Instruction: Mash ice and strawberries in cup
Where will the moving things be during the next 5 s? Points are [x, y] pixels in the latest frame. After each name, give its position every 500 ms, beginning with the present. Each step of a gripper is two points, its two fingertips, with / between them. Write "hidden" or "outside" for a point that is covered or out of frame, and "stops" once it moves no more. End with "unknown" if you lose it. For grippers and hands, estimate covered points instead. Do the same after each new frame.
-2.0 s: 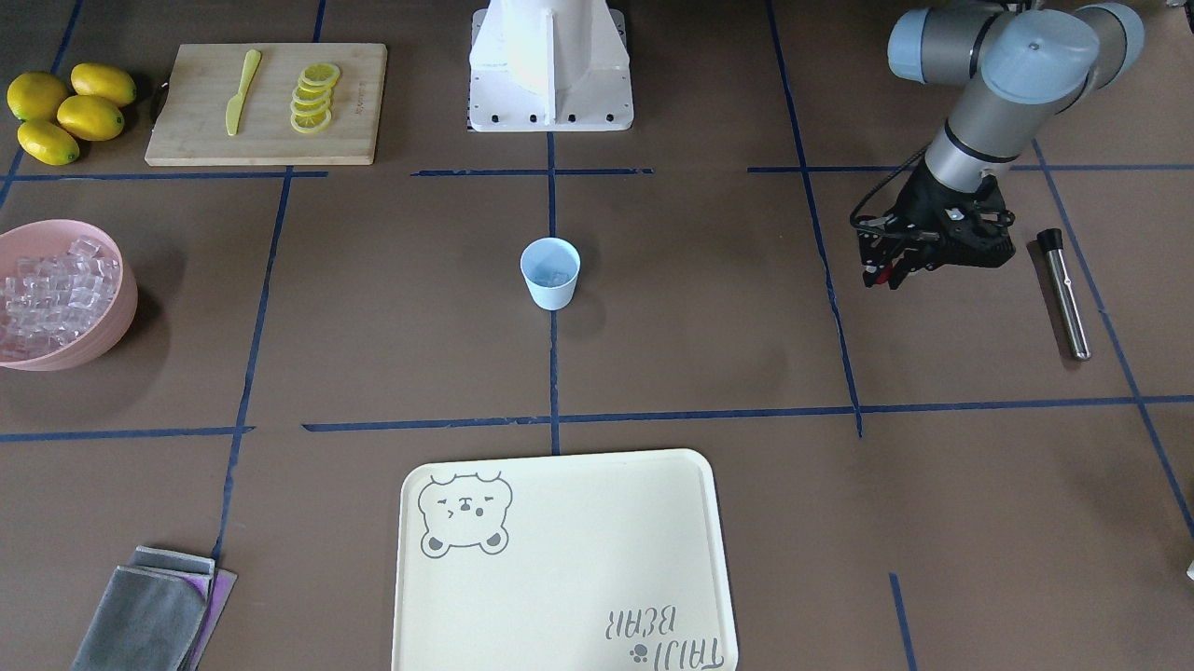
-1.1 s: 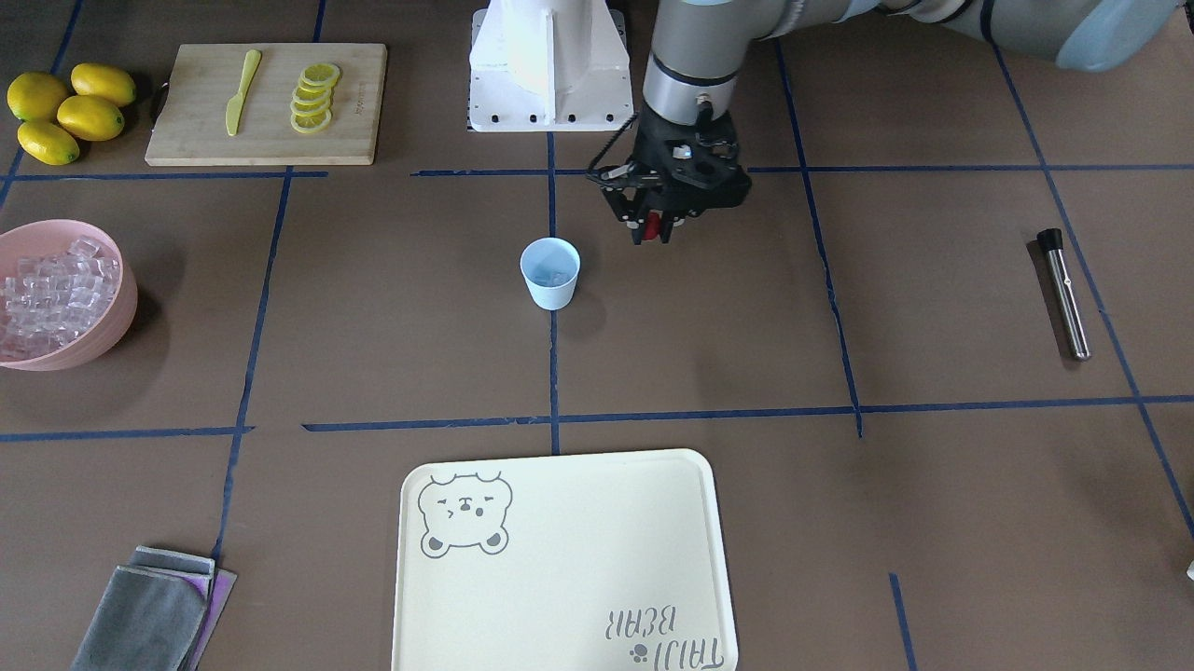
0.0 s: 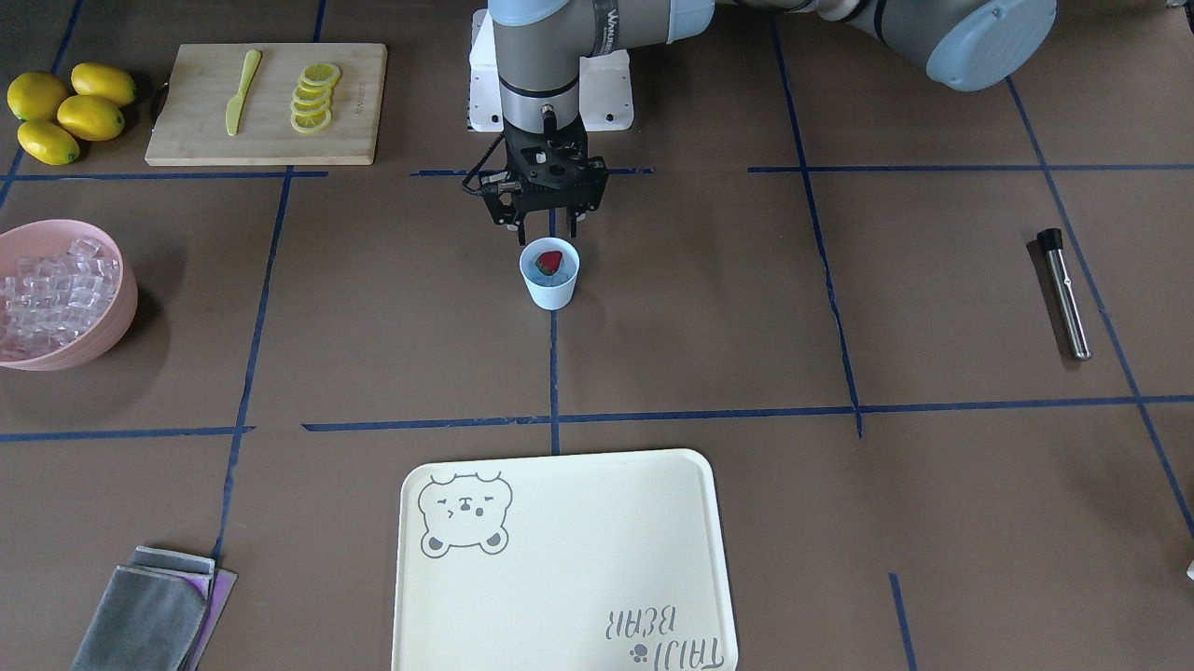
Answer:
steel muddler with black tip: [1063, 293] [1063, 293] [1063, 293] [1063, 293] [1063, 293] [1063, 293] [1063, 293] [1063, 293] [1062, 293] [1057, 294] [1019, 293]
robot's left gripper: [567, 235]/[527, 241] [589, 224]/[519, 232] [739, 238]/[667, 232] [1028, 271]/[948, 254] outside/[1136, 241] outside/[1153, 254] [1156, 308]/[1095, 301] [1111, 320]/[1051, 314] [1102, 328]/[1046, 322] [1074, 333]/[1056, 331] [1049, 344]/[1029, 338]

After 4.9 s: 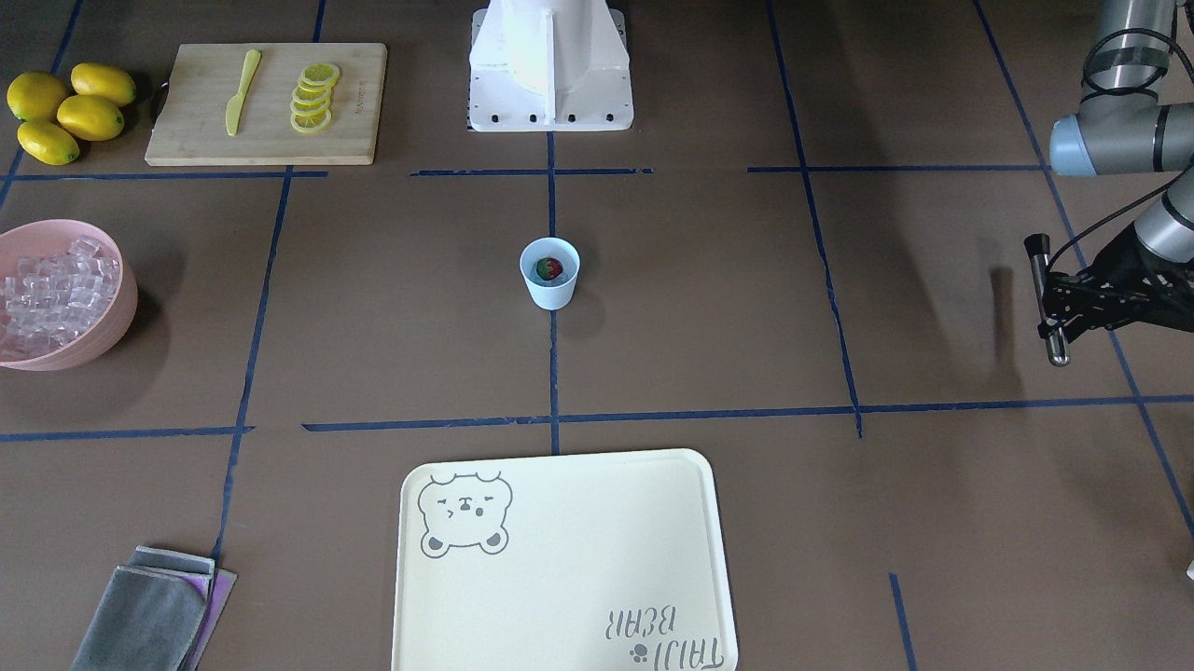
steel muddler with black tip: [1047, 298] [931, 278] [815, 258] [694, 212] [569, 140] [542, 146] [537, 170] [535, 190] [539, 202] stops
robot's left gripper: [1060, 340]/[1041, 335] [992, 367]/[971, 353] [847, 318]/[830, 296] [651, 191]/[641, 166] [545, 115]/[536, 92] [518, 111]/[511, 93] [523, 152]/[515, 135] [526, 167]/[518, 150] [526, 175]/[518, 158] [535, 195]/[527, 179] [524, 186]/[516, 169]

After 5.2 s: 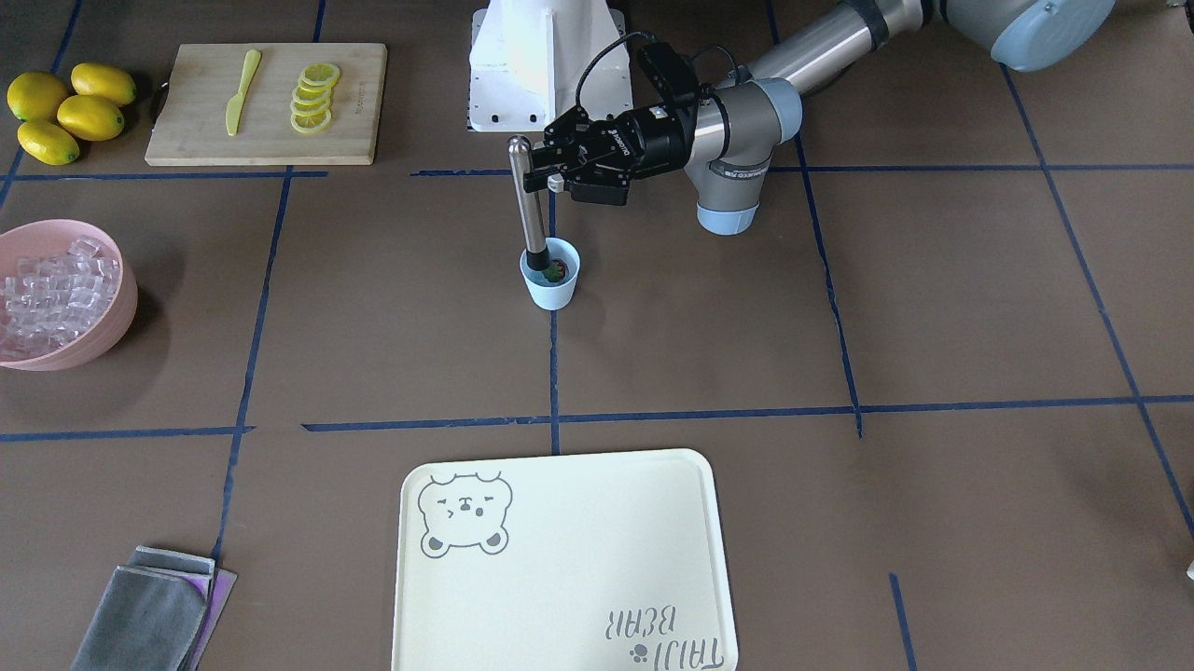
steel muddler with black tip: [530, 205] [554, 220] [577, 235] [601, 251] [688, 280] [830, 284] [983, 282] [1096, 273] [1116, 244] [1127, 233] [1119, 253]
robot's left gripper: [521, 182]/[512, 165] [520, 195]/[509, 176] [534, 223]/[521, 206] [574, 261]/[558, 246] [656, 302]/[640, 291] [780, 333]/[763, 323] [953, 343]/[930, 332] [1102, 331]/[1073, 320] [1160, 293]/[1130, 289] [1145, 271]/[1119, 271] [1146, 301]/[1124, 304]

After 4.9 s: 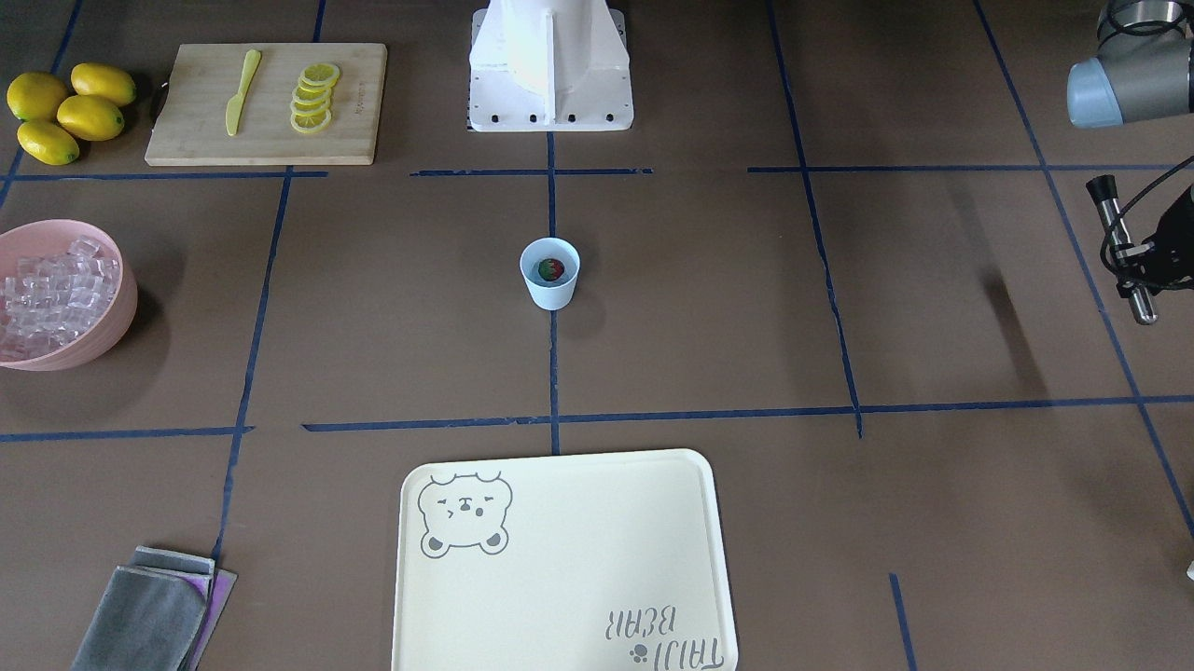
steel muddler with black tip: [1123, 248] [1106, 268] [1092, 278] [1080, 283] stops
robot's left gripper: [1146, 290]/[1123, 292] [1137, 313]/[1116, 315] [1104, 319]/[1084, 320] [1110, 317]/[1058, 318] [1130, 306]/[1069, 295] outside outside outside outside stops

